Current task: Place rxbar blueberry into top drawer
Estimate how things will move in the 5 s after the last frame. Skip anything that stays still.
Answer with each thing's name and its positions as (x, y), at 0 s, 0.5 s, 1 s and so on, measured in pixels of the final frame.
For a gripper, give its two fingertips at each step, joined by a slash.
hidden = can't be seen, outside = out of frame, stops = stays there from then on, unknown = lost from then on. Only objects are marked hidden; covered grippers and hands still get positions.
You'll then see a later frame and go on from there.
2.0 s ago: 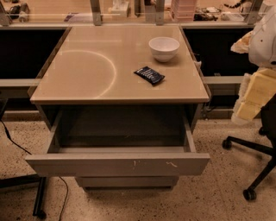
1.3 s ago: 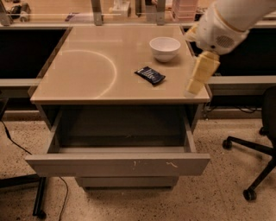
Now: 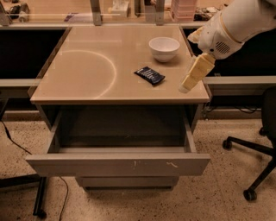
dark blue snack bar: (150, 76) (150, 76) (150, 76) (150, 76) (150, 76) (150, 75) (149, 74) (149, 75) (147, 77) (147, 80) (147, 82)
robot gripper: (183, 90)/(189, 38) (175, 88)/(182, 41) (166, 85)/(176, 44) (164, 87)/(173, 47) (155, 92)/(161, 55) (146, 97)/(148, 64) (144, 100)/(144, 66) (142, 98)/(143, 67) (141, 95)/(141, 70) (141, 88)/(140, 74) (141, 87)/(140, 76)

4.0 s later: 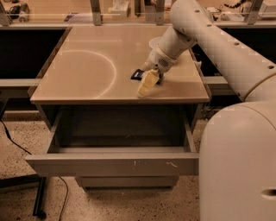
dark blue snack bar: (147, 77) (147, 80) (147, 82) (168, 77) (188, 78) (200, 84) (198, 95) (181, 129) (164, 153) (149, 148) (135, 144)
robot gripper: (141, 95)/(141, 70) (141, 88)/(140, 74) (141, 87)/(140, 76) (160, 81)/(161, 69) (177, 82)/(180, 69) (188, 88)/(191, 75) (186, 98)/(189, 85) (170, 131)/(172, 119) (154, 154)/(157, 143) (140, 150)/(142, 139) (125, 145)/(127, 135)

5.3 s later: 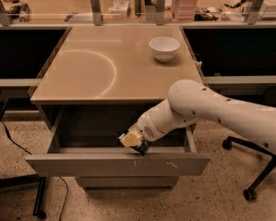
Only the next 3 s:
dark blue snack bar: (134, 143) (134, 144) (133, 144) (133, 145) (136, 148) (137, 149) (135, 156)
gray drawer: (121, 142) (121, 142) (121, 142) (121, 143) (121, 144) (121, 145) (120, 148)
robot gripper: (124, 145)/(125, 135) (124, 147)/(126, 137) (123, 148)/(125, 138) (123, 150)/(125, 140) (127, 151)/(129, 142) (128, 153)/(129, 143) (128, 157)/(134, 139)

